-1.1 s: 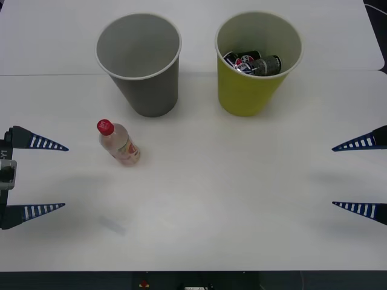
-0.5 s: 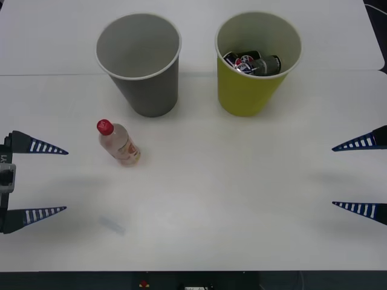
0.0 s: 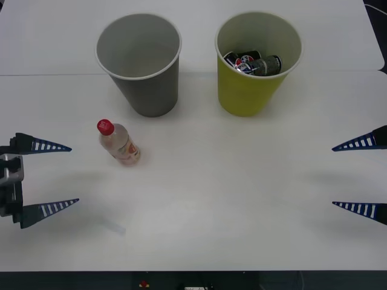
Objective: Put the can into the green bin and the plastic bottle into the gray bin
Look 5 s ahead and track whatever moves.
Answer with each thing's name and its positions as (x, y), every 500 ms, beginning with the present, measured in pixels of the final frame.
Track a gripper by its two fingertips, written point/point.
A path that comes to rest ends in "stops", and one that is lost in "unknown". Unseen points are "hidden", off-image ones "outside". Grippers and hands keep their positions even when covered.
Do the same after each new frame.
plastic bottle with red cap: (120, 144) (120, 144) (120, 144) (120, 144) (120, 144) (120, 144) (120, 144) (119, 143) (109, 143) (98, 131) (85, 106)
robot's left gripper: (75, 200)/(68, 154) (81, 184)/(62, 144) (94, 176)/(67, 147) (116, 171)/(90, 148) (129, 163)/(104, 141) (138, 156)/(114, 134) (138, 149)/(119, 133) (132, 144)/(126, 139) (121, 147)/(115, 142) (110, 137)/(105, 132) (105, 117)/(98, 112)

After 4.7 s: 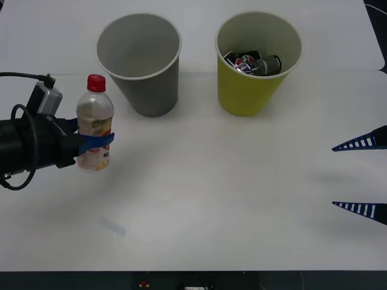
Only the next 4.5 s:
plastic bottle with red cap: (95, 126) (80, 96) (74, 57) (96, 26) (123, 15) (137, 24) (138, 76) stops
robot's left gripper: (108, 132)/(102, 126) (99, 109)/(92, 103) (82, 68)/(75, 62) (107, 33)/(101, 28) (134, 19)/(127, 14) (147, 21)/(129, 7) (141, 31)/(114, 4) (109, 64)/(92, 30) (77, 112)/(68, 70) (57, 157)/(53, 109)

